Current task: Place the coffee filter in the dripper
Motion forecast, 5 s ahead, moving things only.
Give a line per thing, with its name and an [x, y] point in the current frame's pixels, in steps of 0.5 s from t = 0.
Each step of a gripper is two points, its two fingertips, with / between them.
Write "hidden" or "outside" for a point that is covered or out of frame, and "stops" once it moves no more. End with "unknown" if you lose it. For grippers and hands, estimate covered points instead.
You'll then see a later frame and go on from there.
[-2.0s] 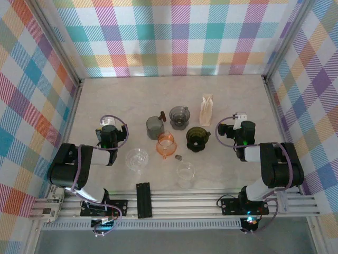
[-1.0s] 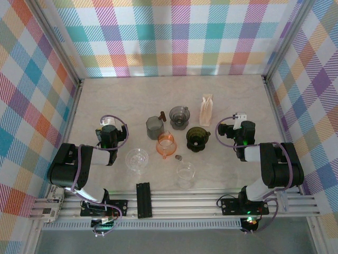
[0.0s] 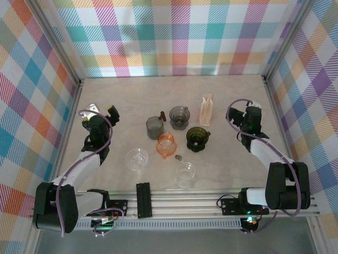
robot's left gripper: [91, 116]/[109, 108] [96, 122]/[108, 107] [115, 128]/[129, 116] [117, 129]/[131, 118] [117, 129]/[131, 118] [122, 131]/[135, 120] [131, 144]/[146, 137] [131, 146]/[146, 139] stops
robot's right gripper: [233, 110]/[250, 116] [219, 112]/[234, 119] [199, 102]/[216, 106] [199, 107]/[216, 108] [204, 111]/[222, 111] [199, 107]/[219, 107] [198, 139]/[213, 139] [202, 138]/[213, 142] [204, 140]/[206, 141] [205, 135]/[207, 136] [198, 146]/[199, 146]

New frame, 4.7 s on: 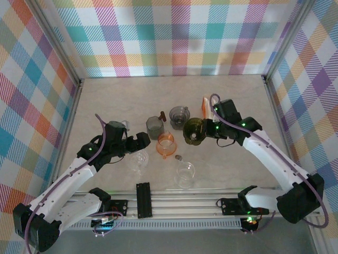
dark green dripper: [195, 131] [191, 151] [187, 167] stops
robot's right gripper: [203, 130]/[204, 130] [195, 155]/[197, 155] [194, 161]/[195, 160] [190, 162]/[197, 160] [191, 152]/[205, 148] [201, 110]/[210, 111] [202, 107]/[207, 108] [204, 106]/[208, 106] [206, 105]/[207, 106] [207, 106]/[207, 106] [210, 106]/[211, 106]

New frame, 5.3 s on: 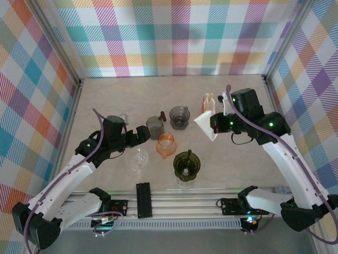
white paper coffee filter: [207, 125] [201, 152] [195, 160] [191, 163] [187, 163] stops
robot's left gripper: [132, 140]/[148, 133] [134, 141]/[150, 134] [135, 141]/[151, 134] [136, 141]/[152, 134] [137, 141]/[152, 134] [147, 141]/[160, 138] [168, 151]/[177, 153] [169, 157]/[176, 160] stops
robot's right gripper: [211, 121]/[211, 121] [205, 147]/[205, 147] [194, 155]/[194, 155] [185, 158]/[186, 158] [183, 162]/[184, 162] [182, 160]/[192, 155] [194, 158]/[205, 153] [196, 159]/[207, 154] [189, 161]/[204, 154] [187, 166]/[201, 159] [187, 168]/[201, 161]

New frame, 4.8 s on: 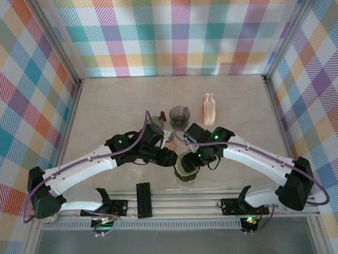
robot's left gripper: [170, 158]/[176, 160] [168, 158]/[177, 162] [169, 159]/[175, 161] [169, 159]/[175, 161] [169, 159]/[175, 161] [167, 157]/[176, 160] [156, 147]/[168, 148] [152, 144]/[163, 143] [154, 141]/[163, 141] [155, 140]/[159, 140] [156, 142]/[156, 142]
robot's right gripper: [187, 167]/[201, 160] [187, 168]/[201, 161] [187, 168]/[200, 161] [186, 167]/[200, 161] [186, 165]/[200, 158] [191, 152]/[206, 146] [204, 144]/[221, 141] [215, 150]/[233, 149] [215, 154]/[234, 153] [218, 158]/[236, 158] [217, 159]/[235, 160]

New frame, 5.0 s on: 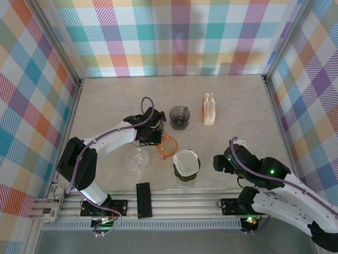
dark green dripper: [186, 166] [186, 166] [186, 166] [185, 165] [182, 163] [175, 155] [169, 143] [160, 133] [151, 126] [144, 120] [144, 120]
white paper coffee filter: [186, 163] [186, 163] [186, 163] [184, 162] [182, 159] [175, 151] [168, 138] [159, 128] [149, 120] [143, 114] [143, 114]
clear glass server: [185, 174] [185, 174] [185, 174] [184, 173] [182, 171] [175, 164] [169, 153] [160, 144] [151, 137] [145, 130] [145, 130]
orange glass carafe: [166, 146] [166, 141] [165, 139] [158, 137] [151, 135] [139, 134] [133, 137] [132, 140] [130, 144] [129, 147] [144, 154]
grey pitcher with wooden handle: [155, 127] [155, 127] [155, 127] [155, 127] [155, 127] [155, 127] [155, 127] [155, 125] [154, 119] [153, 115] [153, 115]
robot's left gripper: [156, 142]/[156, 142] [156, 138]/[156, 138] [154, 135]/[154, 135] [148, 131]/[148, 131] [138, 132]/[138, 132] [125, 131]/[126, 131] [119, 134]/[120, 134] [118, 137]/[118, 137] [115, 141]/[116, 141] [114, 144]/[114, 144] [127, 149]/[127, 149]
robot's right gripper: [217, 160]/[235, 160] [214, 166]/[231, 167] [206, 179]/[220, 180] [196, 184]/[206, 184] [190, 180]/[199, 181] [182, 175]/[190, 174] [173, 164]/[180, 163] [164, 156]/[171, 154] [155, 149]/[161, 147] [148, 144]/[154, 142] [166, 151]/[175, 149]

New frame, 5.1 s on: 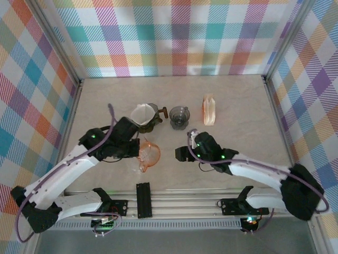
orange glass carafe: [148, 156] [172, 158] stops
clear ribbed dripper: [137, 160] [137, 160] [137, 160] [137, 160] [137, 160] [137, 160] [137, 160] [141, 156] [152, 151] [168, 147] [174, 148]
robot's left gripper: [135, 150]/[135, 150] [163, 152]/[163, 152] [165, 153]/[165, 153] [163, 153]/[169, 154] [151, 147]/[161, 148] [124, 160]/[131, 156] [125, 162]/[128, 161] [127, 161]/[127, 161] [132, 152]/[133, 152] [157, 145]/[157, 145] [164, 145]/[164, 145]
robot's right gripper: [176, 151]/[186, 149] [196, 156]/[209, 154] [197, 158]/[211, 158] [197, 159]/[211, 159] [197, 160]/[211, 160] [197, 160]/[210, 160] [196, 159]/[210, 159] [196, 160]/[210, 160] [197, 160]/[211, 159] stops

